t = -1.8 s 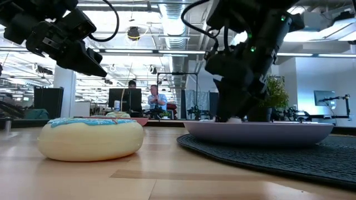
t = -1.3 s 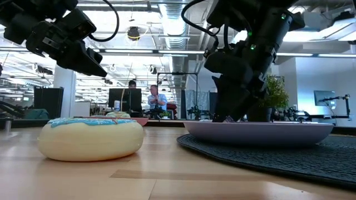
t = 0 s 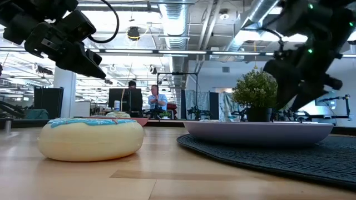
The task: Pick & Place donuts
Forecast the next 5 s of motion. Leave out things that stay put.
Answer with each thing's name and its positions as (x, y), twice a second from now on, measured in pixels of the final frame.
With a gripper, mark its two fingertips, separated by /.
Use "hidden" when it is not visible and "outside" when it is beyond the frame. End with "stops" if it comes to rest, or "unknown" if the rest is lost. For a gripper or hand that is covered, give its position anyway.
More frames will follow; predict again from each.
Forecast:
robot's right gripper: (277, 109)/(291, 111) (255, 115)/(275, 116) (243, 132)/(262, 132) (237, 131)/(255, 132) (237, 131)/(254, 132) (238, 131)/(253, 132) (238, 132)/(253, 133) (239, 132)/(252, 133) (238, 127)/(249, 129) (238, 91)/(246, 98) (240, 107)/(248, 114)

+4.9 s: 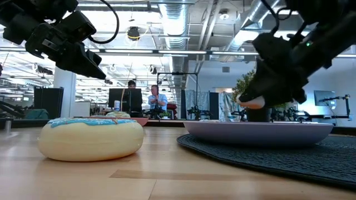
orange-iced toy donut: (250, 101) (249, 115) hidden hidden hidden hidden hidden hidden hidden hidden hidden
robot's left gripper: (105, 76)/(105, 76) (105, 76)/(105, 76) (105, 76)/(105, 76) (120, 43)/(120, 43) (128, 43)/(126, 35) (172, 51)/(183, 46) (197, 99)/(212, 98) (199, 117)/(214, 117) (197, 120)/(212, 120) (196, 123)/(211, 124) (201, 122)/(217, 123)
robot's right gripper: (242, 101)/(250, 108) (238, 118)/(247, 125) (236, 115)/(245, 121) (256, 82)/(261, 87) (280, 105)/(287, 109) (277, 106)/(284, 111) (276, 105)/(283, 110) (277, 104)/(283, 109) stops

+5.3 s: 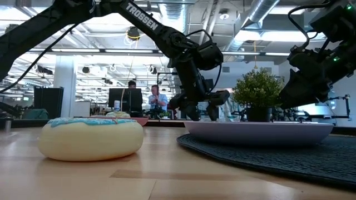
white-iced sprinkled toy donut: (209, 124) (209, 124) (212, 123) (212, 123) (183, 111) (155, 99) (139, 99) (134, 112) stops
robot's left gripper: (200, 123)/(216, 123) (202, 124)/(217, 124) (205, 124)/(214, 124) (205, 124)/(213, 124) (193, 107)/(200, 108) (150, 90)/(157, 93) (130, 99)/(138, 99) (125, 110)/(133, 110) stops

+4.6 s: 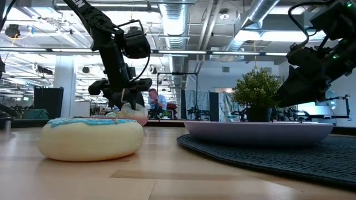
robot's left gripper: (124, 110)/(134, 110) (124, 109)/(136, 109) (141, 93)/(152, 94) (135, 79)/(135, 79) (116, 64)/(116, 64) (111, 98)/(113, 98) (99, 108)/(107, 109) (78, 131)/(94, 127) (85, 136)/(103, 137) (87, 135)/(105, 137) (90, 134)/(109, 135)
robot's right gripper: (273, 99)/(278, 106) (273, 100)/(278, 106) (273, 100)/(278, 106) (272, 99)/(278, 105) (270, 96)/(276, 103) (270, 95)/(275, 102) stops

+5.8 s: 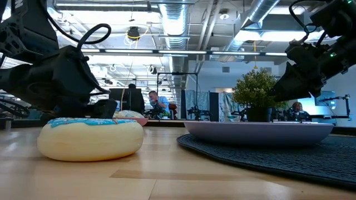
green-iced toy donut: hidden hidden hidden hidden hidden hidden (173, 93) (202, 92) (242, 82) (280, 122) hidden
robot's left gripper: (93, 133)/(110, 135) (100, 133)/(112, 134) (100, 134)/(109, 136) (98, 137)/(107, 138) (101, 134)/(109, 137) (125, 123)/(130, 128) (157, 100)/(162, 106) (197, 95)/(198, 94) (237, 84)/(242, 82) (271, 120)/(280, 124) (277, 118)/(290, 120)

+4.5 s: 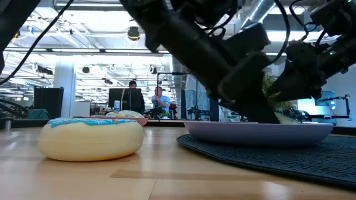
robot's left gripper: (271, 120)/(280, 124) (277, 118)/(290, 120) (261, 104)/(276, 107) (194, 73)/(194, 72) (125, 72)/(125, 72) (110, 80)/(110, 80) (108, 80)/(108, 80) (108, 81)/(108, 81) (109, 80)/(109, 80) (111, 77)/(111, 77) (111, 77)/(111, 77)
robot's right gripper: (268, 93)/(274, 100) (268, 93)/(273, 100) (268, 93)/(274, 100) (267, 91)/(273, 99) (265, 88)/(272, 97) (263, 79)/(270, 88) (324, 74)/(334, 83) outside outside outside outside

